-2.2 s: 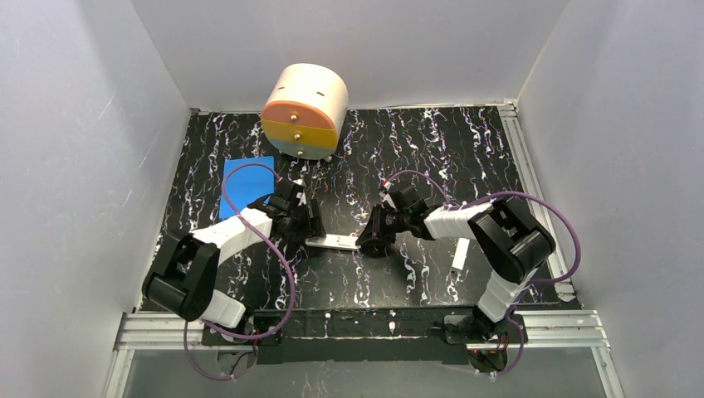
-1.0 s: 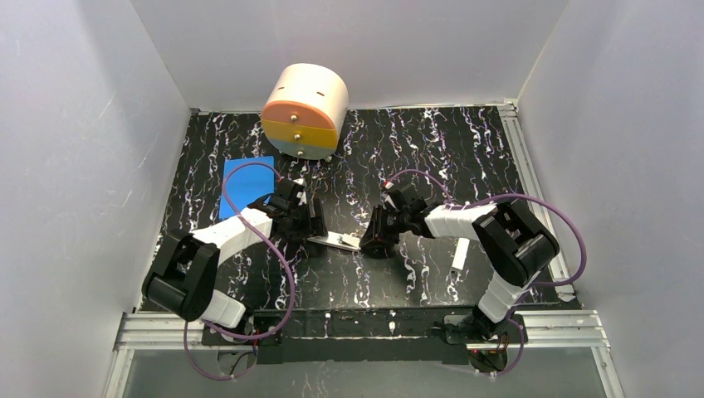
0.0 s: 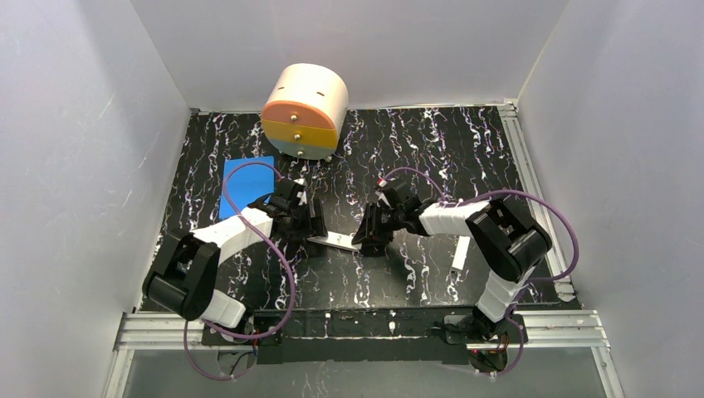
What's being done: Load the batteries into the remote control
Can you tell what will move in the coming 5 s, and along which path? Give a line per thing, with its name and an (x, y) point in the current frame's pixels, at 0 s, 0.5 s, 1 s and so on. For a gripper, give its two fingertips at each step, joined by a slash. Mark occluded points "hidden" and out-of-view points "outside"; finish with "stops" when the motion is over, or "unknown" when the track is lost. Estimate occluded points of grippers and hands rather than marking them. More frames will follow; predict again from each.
robot's right gripper: (353, 241)/(360, 244) (350, 241)/(357, 243) (346, 235)/(361, 237) (360, 237)/(379, 239) (349, 235)/(366, 235) (347, 240)/(366, 241) (342, 236)/(362, 240) (340, 238)/(359, 242) (339, 237)/(358, 241) (346, 240)/(367, 244) (342, 235)/(362, 239)

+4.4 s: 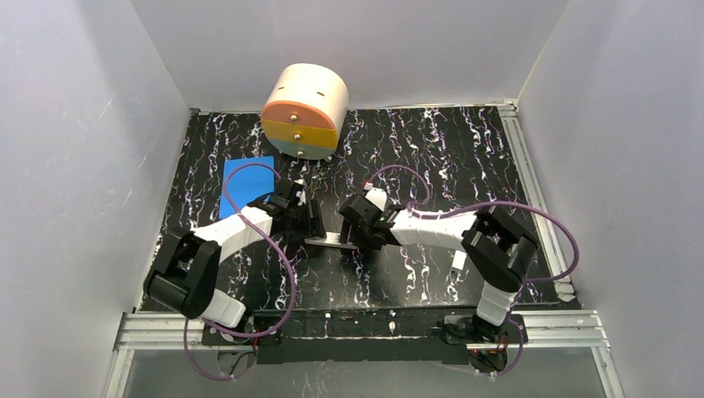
robot's left gripper: (306, 239)/(325, 235) (305, 239)/(326, 235) (302, 242)/(325, 237) (301, 243)/(324, 238) (300, 241)/(326, 236) (300, 238)/(325, 233) (301, 239)/(326, 235) (307, 238)/(325, 234) (307, 238)/(324, 234) (306, 237)/(327, 232) (300, 205)/(328, 199)
robot's right gripper: (344, 239)/(364, 243) (342, 235)/(362, 239) (338, 234)/(357, 237) (338, 234)/(357, 237) (350, 238)/(369, 241) (350, 240)/(361, 242) (351, 240)/(358, 241) (350, 240)/(356, 241) (349, 242)/(355, 243) (345, 239)/(358, 241) (351, 210)/(375, 207)

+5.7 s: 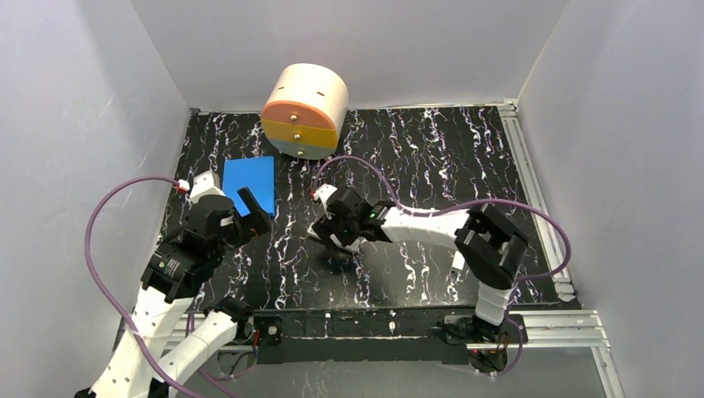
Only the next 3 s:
white remote control: (333, 237) (337, 236) (370, 215) (396, 217) stops
robot's left gripper: (233, 229)/(267, 213) (242, 235)/(275, 221) (245, 236)/(279, 223) (246, 238)/(280, 224) (235, 235)/(270, 221) (215, 234)/(251, 224) (157, 239)/(198, 229)
robot's right gripper: (328, 246)/(346, 229) (334, 238)/(342, 231) (369, 212)/(380, 209) (393, 215)/(404, 215) (391, 220)/(409, 219) (406, 196)/(432, 198) (476, 191)/(505, 196)

